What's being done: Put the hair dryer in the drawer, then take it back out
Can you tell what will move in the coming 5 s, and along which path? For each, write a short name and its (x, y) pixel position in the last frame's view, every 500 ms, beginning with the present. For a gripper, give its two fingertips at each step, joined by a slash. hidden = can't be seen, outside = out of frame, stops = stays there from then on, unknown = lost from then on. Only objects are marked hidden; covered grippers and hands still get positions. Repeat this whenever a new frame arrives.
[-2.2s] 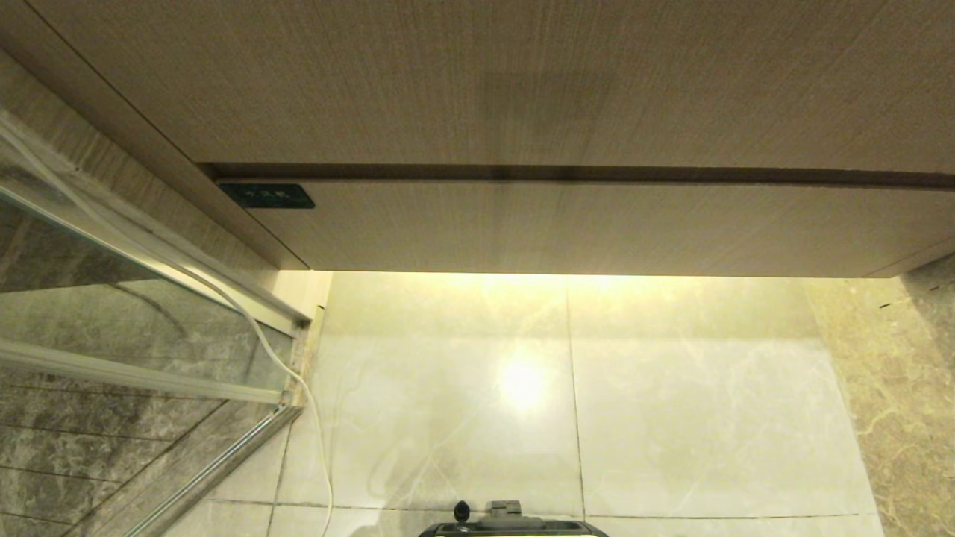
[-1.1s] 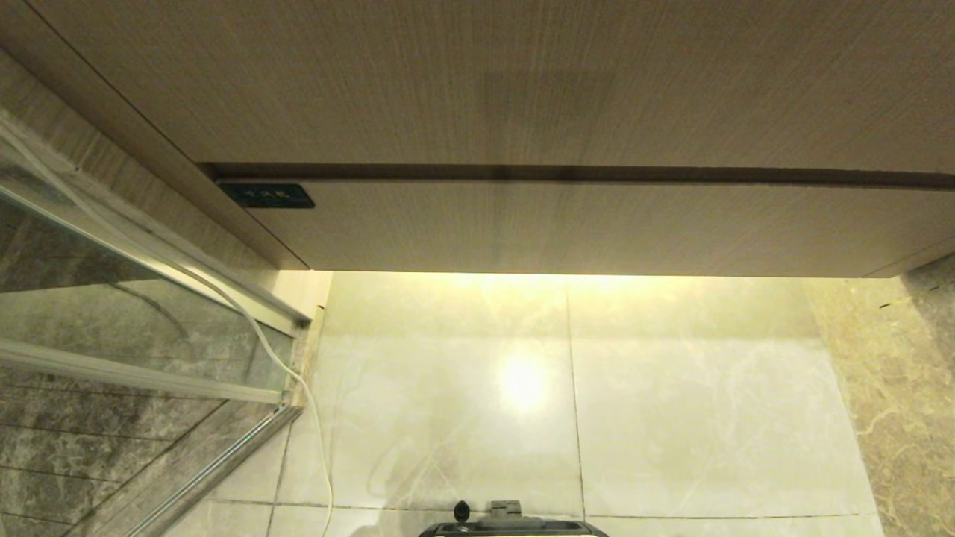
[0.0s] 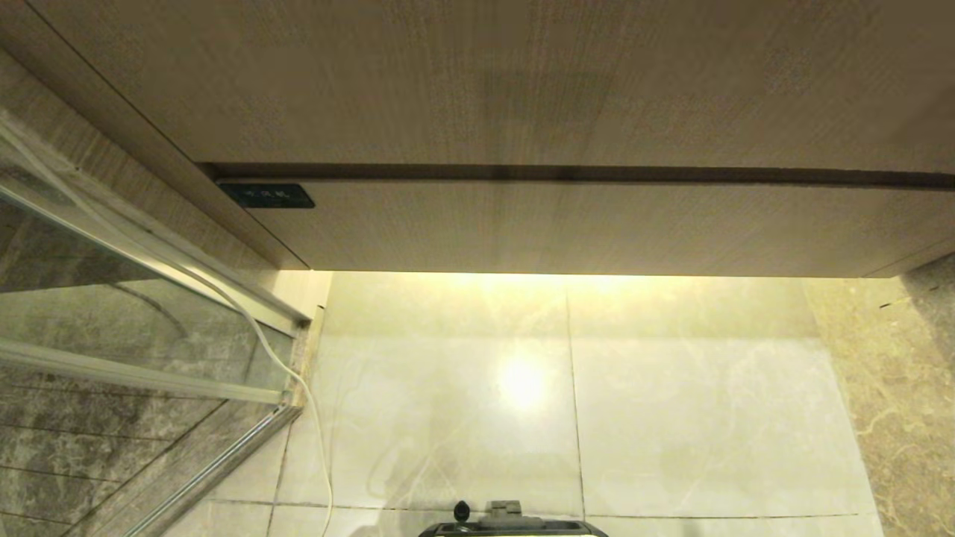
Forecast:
robot's right gripper: outside outside outside (818, 306)/(837, 265) (726, 274)/(752, 196) (717, 271)/(731, 177) (705, 276)/(724, 186) (698, 270)/(719, 183) (702, 260)/(727, 175) (679, 245)/(705, 165) (688, 282)/(706, 206)

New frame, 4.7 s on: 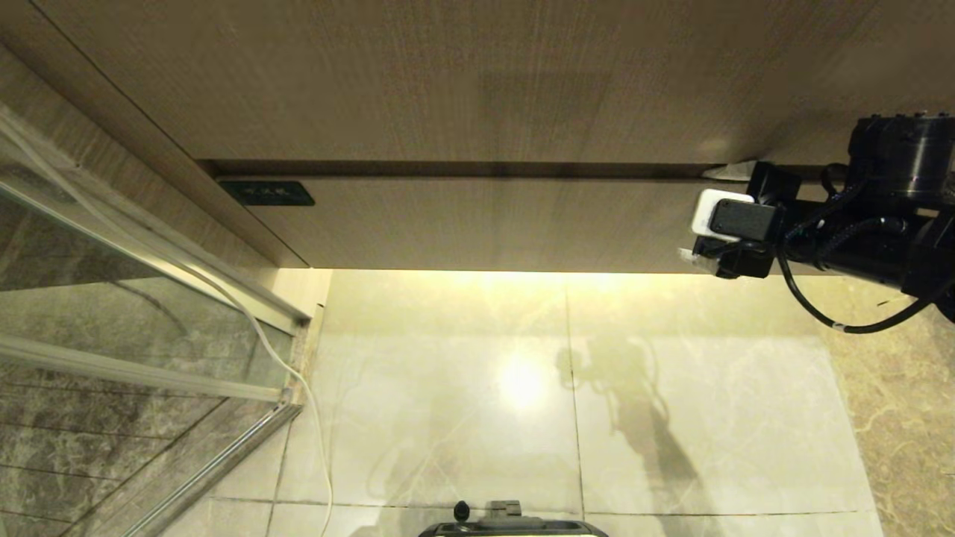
wooden drawer: (582, 224) (584, 240) (586, 258) (589, 287) (593, 323) (596, 363) (597, 375) (597, 377) (596, 381) (593, 388) (590, 390)
robot's right gripper: (679, 249)/(703, 171) (702, 301)/(721, 226) (723, 335)/(741, 258) (783, 418)/(798, 330) (858, 455)/(904, 359) outside outside outside stops

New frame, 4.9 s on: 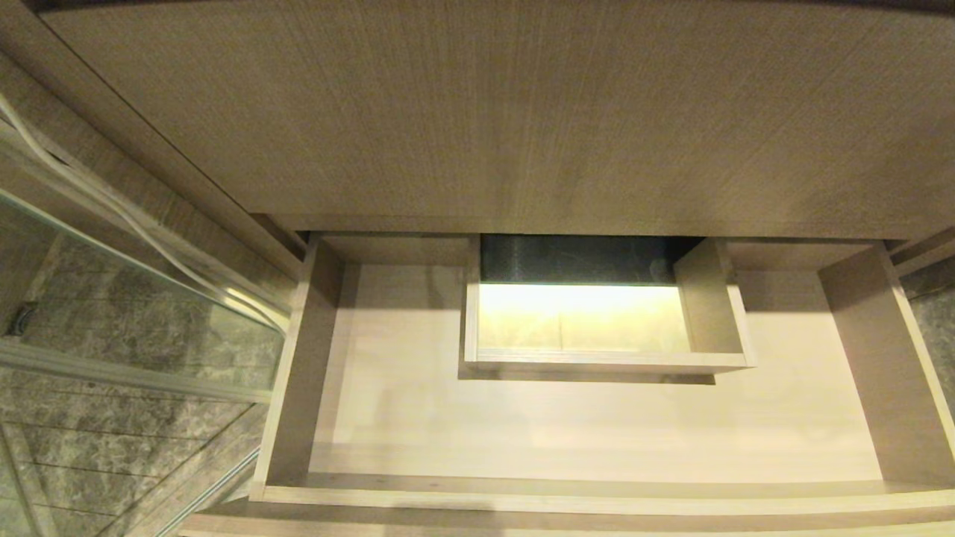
wooden drawer: (591, 389) (586, 392) (582, 395) (577, 398) (572, 401) (574, 420) (576, 442) (577, 462) (579, 482) stops

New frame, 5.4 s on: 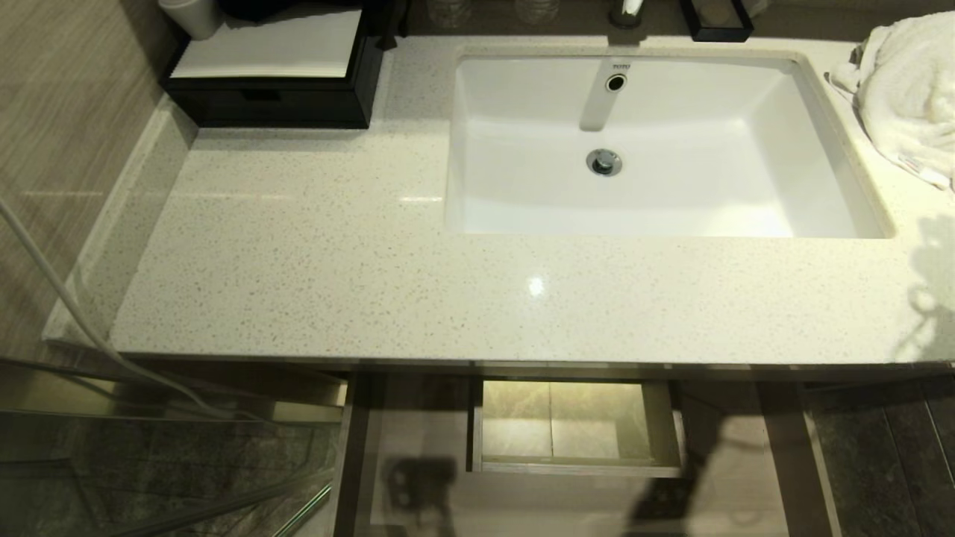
wooden drawer: (579, 485) (559, 475) (514, 473) stops

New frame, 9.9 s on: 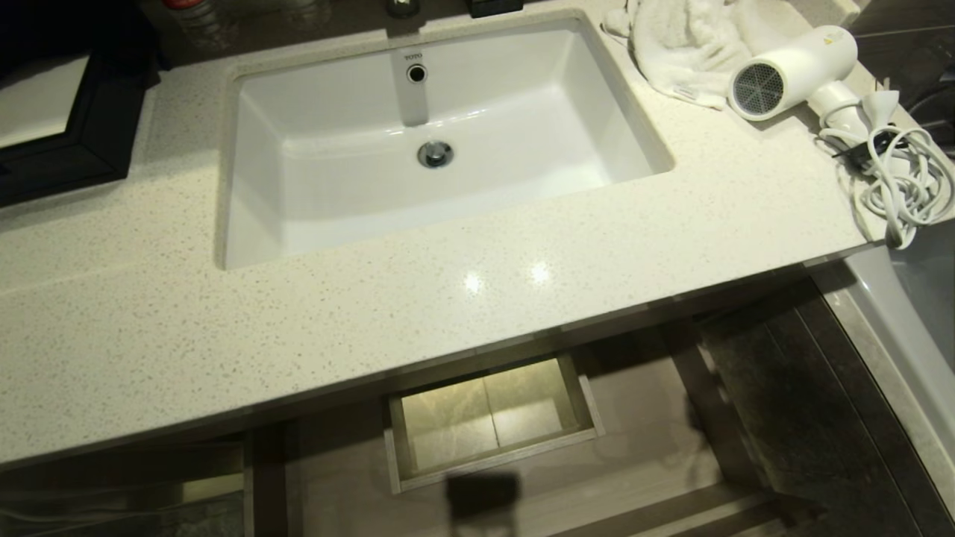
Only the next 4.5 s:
wooden drawer: (509, 476) (515, 465) (521, 453) (527, 443) stops
robot's right gripper: outside outside outside outside outside outside outside outside (949, 129)/outside (932, 143)/outside

